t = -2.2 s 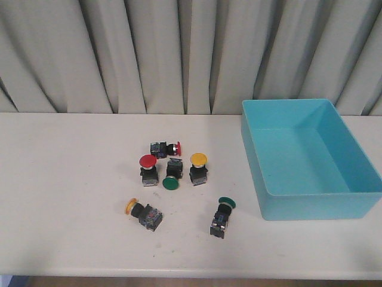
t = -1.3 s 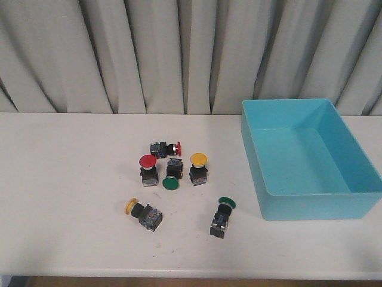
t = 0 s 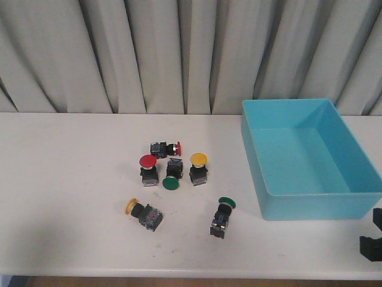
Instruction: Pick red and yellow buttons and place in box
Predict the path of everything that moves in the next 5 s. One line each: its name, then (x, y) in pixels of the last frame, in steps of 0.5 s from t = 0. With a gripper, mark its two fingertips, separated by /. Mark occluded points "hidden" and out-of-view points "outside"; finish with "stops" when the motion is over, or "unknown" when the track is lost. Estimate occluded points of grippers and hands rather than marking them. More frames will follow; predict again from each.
red push button: (149, 170) (149, 170) (149, 170) (149, 170) (149, 170) (149, 170) (146, 164) (145, 155) (158, 179) (168, 193) (175, 191)
left gripper: outside outside (89, 198)/(56, 176) (127, 183)/(108, 177) (144, 175)/(133, 165) (151, 180)/(144, 165) (147, 170)/(144, 161) (150, 160)/(143, 152) (167, 182)/(158, 172) (179, 195)/(170, 183) (186, 194)/(177, 182)
right gripper: (360, 237)/(374, 209) (355, 226)/(361, 212) (352, 219)/(353, 214) (352, 219)/(353, 214) (352, 220)/(353, 215) (352, 224)/(353, 219) (352, 224)/(353, 219) (352, 224)/(353, 219) (352, 224)/(353, 219) (338, 226)/(348, 213) (302, 229)/(336, 198)

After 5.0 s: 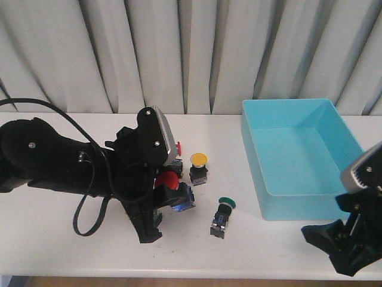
red push button: (175, 191) (175, 191) (175, 191) (175, 191) (175, 191) (187, 182) (265, 161) (330, 144) (323, 146) (316, 148) (310, 150)
left gripper: (186, 194)/(177, 182) (186, 194)/(177, 182) (186, 194)/(177, 182) (186, 195)/(177, 182) (187, 196)/(176, 181) (191, 210)/(169, 164) (188, 207)/(168, 163) (186, 203)/(167, 163) stops
right gripper: (301, 229)/(335, 198) (236, 211)/(244, 165) (175, 224)/(180, 176) (169, 216)/(178, 191) (169, 214)/(178, 193) (182, 202)/(181, 187) (258, 179)/(251, 165) (320, 160)/(308, 147) (314, 161)/(301, 147) (309, 162)/(294, 147) (306, 162)/(291, 147)

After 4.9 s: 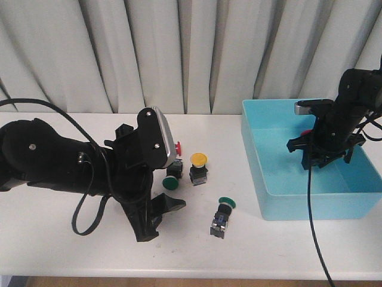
red push button: (310, 149) (308, 158) (306, 167) (304, 174) stops
yellow push button: (199, 169) (199, 169) (199, 169) (199, 169) (199, 169) (199, 169) (199, 169) (199, 169) (199, 169) (198, 160) (198, 136)
left gripper: (186, 203)/(167, 163) (186, 203)/(167, 163) (186, 203)/(167, 163) (186, 201)/(166, 163) (184, 191)/(164, 162) (182, 182)/(162, 162) (187, 174)/(167, 162) (204, 168)/(184, 162) (209, 173)/(190, 166) (204, 164)/(194, 159) (205, 139)/(194, 135)
right gripper: (305, 162)/(289, 147) (313, 161)/(300, 145) (322, 159)/(311, 142) (331, 167)/(322, 148) (343, 208)/(338, 188) (356, 250)/(354, 229) (364, 275)/(363, 253) stops

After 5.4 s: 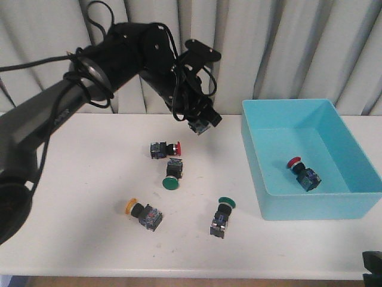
yellow push button: (197, 116) (186, 93) (158, 102) (144, 154) (129, 205) (157, 209) (164, 197) (170, 212) (175, 209) stops
left gripper: (205, 120)/(193, 115) (196, 95)/(182, 90) (169, 106)/(155, 100) (161, 157)/(146, 143) (155, 206)/(137, 185) (180, 212)/(164, 192) (184, 200)/(170, 187) (192, 217)/(178, 200) (197, 213)/(183, 194) stops
right gripper: (364, 275)/(363, 253) (364, 275)/(363, 253) (364, 275)/(363, 253) (364, 275)/(363, 253) (364, 275)/(363, 253) (364, 275)/(363, 253) (364, 275)/(363, 253) (363, 275)/(362, 253) (351, 266)/(356, 244) (302, 235)/(329, 212) (259, 211)/(273, 181)

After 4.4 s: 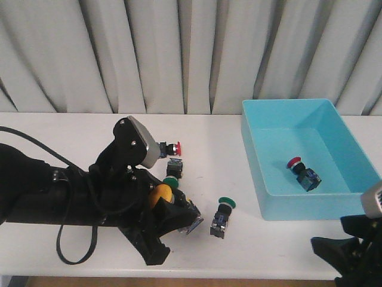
yellow push button: (175, 209) (175, 207) (174, 206) (174, 207) (174, 207) (180, 204) (210, 183) (237, 166) (259, 166) (281, 167) (288, 169)
left gripper: (197, 213)/(183, 194) (197, 212)/(182, 193) (196, 211)/(182, 192) (196, 212)/(182, 192) (196, 212)/(182, 193) (195, 214)/(181, 192) (193, 222)/(174, 185) (191, 228)/(168, 180) (191, 227)/(169, 183) (190, 226)/(170, 186) (189, 226)/(171, 187)
right gripper: (311, 240)/(341, 218) (268, 216)/(285, 187) (218, 217)/(221, 179) (192, 226)/(191, 188) (185, 230)/(188, 197) (186, 229)/(190, 202) (217, 207)/(217, 184) (246, 188)/(241, 169) (264, 186)/(256, 169) (283, 183)/(270, 168) (300, 170)/(286, 154)

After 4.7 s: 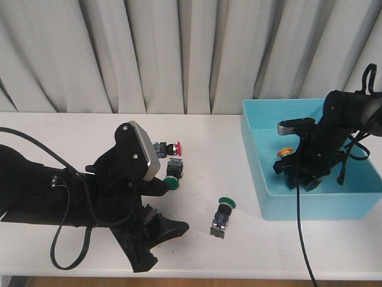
left gripper: (189, 226)/(171, 187) (189, 226)/(171, 187) (189, 224)/(171, 187) (186, 217)/(172, 188) (183, 209)/(173, 191) (179, 203)/(177, 199) (179, 203)/(177, 199) outside outside outside outside
right gripper: (291, 182)/(276, 168) (306, 161)/(294, 145) (323, 154)/(314, 136) (345, 205)/(346, 182) (364, 247)/(372, 220) (364, 251)/(375, 224) stops

